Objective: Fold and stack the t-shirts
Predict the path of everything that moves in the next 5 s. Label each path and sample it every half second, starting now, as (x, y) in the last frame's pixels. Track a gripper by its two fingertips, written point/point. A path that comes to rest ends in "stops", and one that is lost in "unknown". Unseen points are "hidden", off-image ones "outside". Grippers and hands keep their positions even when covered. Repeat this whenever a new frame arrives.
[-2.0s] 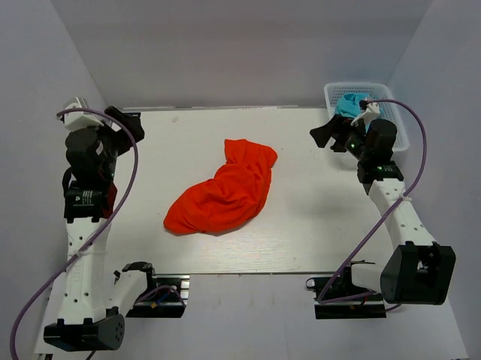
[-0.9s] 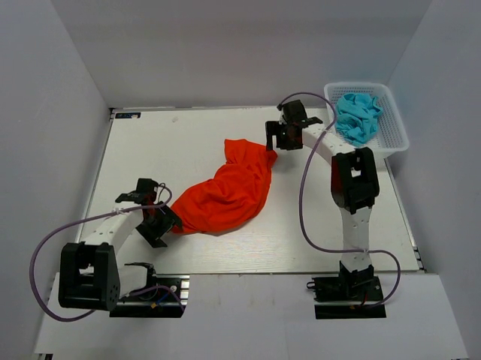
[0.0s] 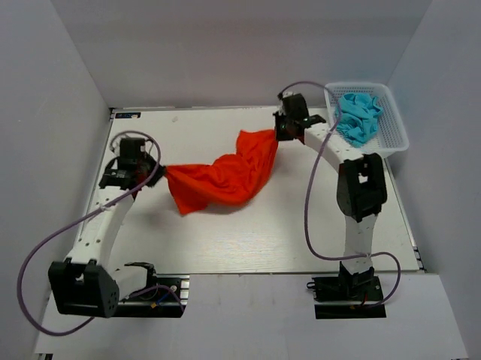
red-orange t-shirt: (226, 175) (226, 113) (223, 146) (229, 190) (230, 195) (231, 196) (231, 196) (231, 196) (231, 196) (231, 196) (232, 187)
robot's left gripper: (164, 172)/(164, 172) (111, 110)/(111, 110) (88, 112)/(88, 112) (158, 159)/(158, 159) (152, 169)/(170, 153) (152, 206)/(164, 193) (159, 198)/(161, 196) (159, 185)/(159, 185) (158, 171)/(158, 171) (159, 172)/(159, 172) (156, 159)/(156, 159)
robot's right gripper: (277, 137)/(277, 137) (353, 65)/(353, 65) (384, 86)/(384, 86) (314, 143)/(314, 143) (296, 145)/(318, 147) (299, 155)/(321, 160) (299, 160)/(321, 166) (299, 164)/(320, 169) (299, 181)/(316, 185) (300, 186)/(307, 188) (304, 165)/(304, 165)

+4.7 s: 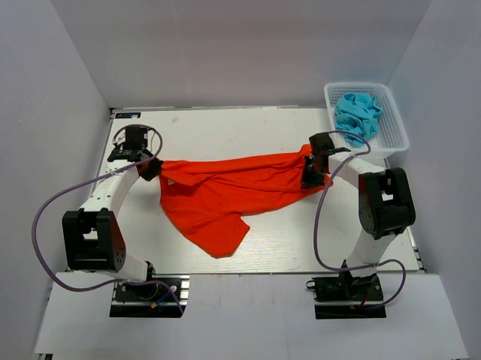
red-orange t-shirt: (231, 196) (233, 181) (224, 155) (221, 157) (227, 199) (234, 208) (235, 196) (238, 198) (242, 204) (244, 207) (244, 208)
robot's left gripper: (158, 172)/(158, 172) (146, 128)/(146, 128) (76, 80)/(76, 80) outside (141, 83)/(141, 83) (177, 129)/(177, 129) (177, 126)/(177, 126) (181, 161)/(181, 161) (192, 198)/(192, 198) (187, 234)/(200, 221) (173, 200)/(190, 184)
robot's right gripper: (302, 187)/(302, 187) (316, 115)/(316, 115) (372, 70)/(372, 70) (438, 87)/(438, 87) (336, 115)/(336, 115) (299, 140)/(299, 140) (297, 123)/(297, 123) (305, 125)/(305, 125) (315, 133)/(315, 133) (313, 151)/(318, 151) (299, 144)/(320, 147)

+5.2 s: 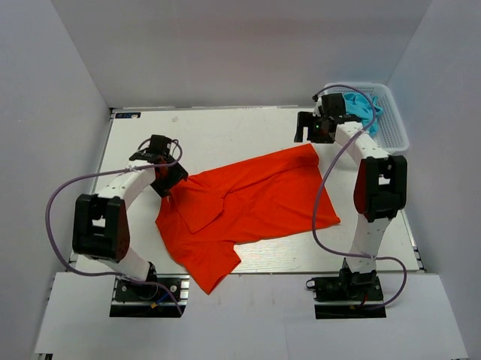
red-orange t-shirt: (244, 208) (244, 208) (244, 208) (244, 208) (243, 208) (243, 208) (236, 201) (226, 175) (225, 171) stops
robot's left gripper: (171, 193)/(184, 180) (167, 184)/(173, 179) (167, 181)/(167, 181) (157, 199)/(157, 199) (146, 183)/(161, 166) (175, 184)/(193, 169) (171, 197)/(188, 183) (174, 148)/(190, 137) (164, 149)/(183, 137) (163, 248)/(180, 230) (175, 231)/(178, 228)
robot's right gripper: (296, 141)/(316, 142) (288, 152)/(307, 153) (289, 150)/(307, 151) (288, 147)/(307, 150) (285, 148)/(304, 148) (279, 143)/(298, 142) (279, 154)/(298, 155) (281, 141)/(300, 144) (281, 133)/(301, 134) (297, 183)/(318, 190) (298, 187)/(319, 195)

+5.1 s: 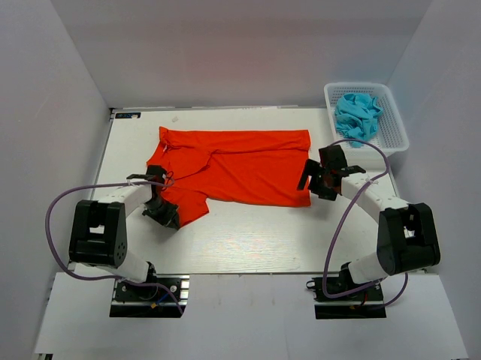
red-orange t-shirt: (225, 171) (225, 170) (228, 168) (228, 163) (228, 157) (228, 152) (228, 151) (228, 151) (240, 157) (249, 164) (251, 167)
robot's left gripper: (177, 227)/(177, 227) (174, 221)/(174, 221) (176, 200)/(176, 200) (177, 156)/(177, 156) (173, 136)/(173, 136) (174, 123)/(185, 118) (168, 128)/(187, 119) (173, 151)/(192, 142) (181, 137)/(198, 127) (221, 114)/(231, 103) (224, 113)/(237, 103)
robot's right gripper: (299, 188)/(319, 196) (297, 199)/(311, 205) (304, 202)/(304, 202) (298, 173)/(298, 173) (300, 152)/(300, 152) (295, 144)/(309, 148) (277, 134)/(298, 137) (268, 146)/(287, 149) (272, 163)/(291, 165) (229, 246)/(242, 238) (230, 218)/(247, 208)

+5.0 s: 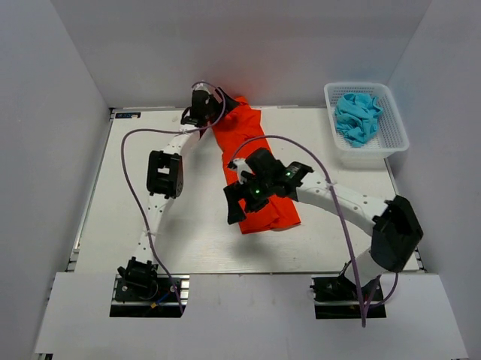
red-orange t-shirt: (251, 167) (251, 167) (251, 167) (251, 167) (251, 167) (249, 162) (246, 148) (243, 144) stops
robot's left gripper: (225, 114)/(238, 103) (218, 145)/(240, 139) (241, 232)/(261, 233) (237, 230)/(246, 231) (243, 231)/(243, 231) (244, 225)/(244, 225) (233, 180)/(233, 180) (226, 153)/(226, 153) (218, 146)/(218, 146) (208, 136)/(226, 127) (197, 149)/(216, 140)
robot's right gripper: (228, 221)/(244, 211) (281, 199)/(303, 203) (292, 215)/(313, 222) (289, 217)/(308, 222) (289, 217)/(297, 220) (291, 204)/(291, 204) (279, 161)/(279, 161) (268, 139)/(268, 139) (261, 133)/(261, 133) (254, 124)/(264, 130) (258, 134)/(274, 138)

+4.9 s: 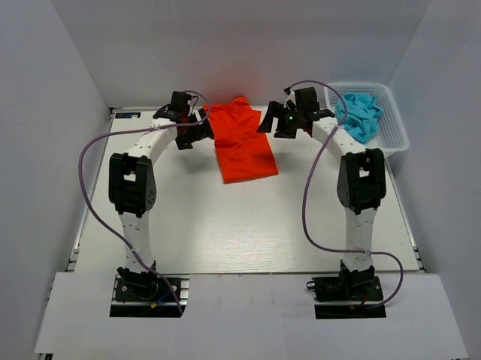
red-orange t-shirt: (242, 141) (242, 141) (243, 145) (247, 154) (254, 164) (259, 166) (255, 162) (253, 152) (251, 148) stops
robot's left gripper: (194, 147)/(214, 138) (219, 182)/(234, 177) (227, 180)/(229, 180) (230, 184)/(230, 183) (236, 200)/(236, 200) (234, 162)/(234, 162) (226, 147)/(226, 147) (229, 132)/(229, 132) (218, 126)/(234, 116) (225, 124)/(243, 117) (230, 153)/(247, 146)
robot's right gripper: (257, 131)/(274, 136) (268, 162)/(285, 167) (269, 170)/(278, 173) (274, 176)/(274, 176) (290, 186)/(290, 186) (291, 152)/(291, 152) (281, 140)/(281, 140) (282, 130)/(282, 130) (270, 115)/(284, 121) (269, 121)/(284, 125) (261, 150)/(273, 157)

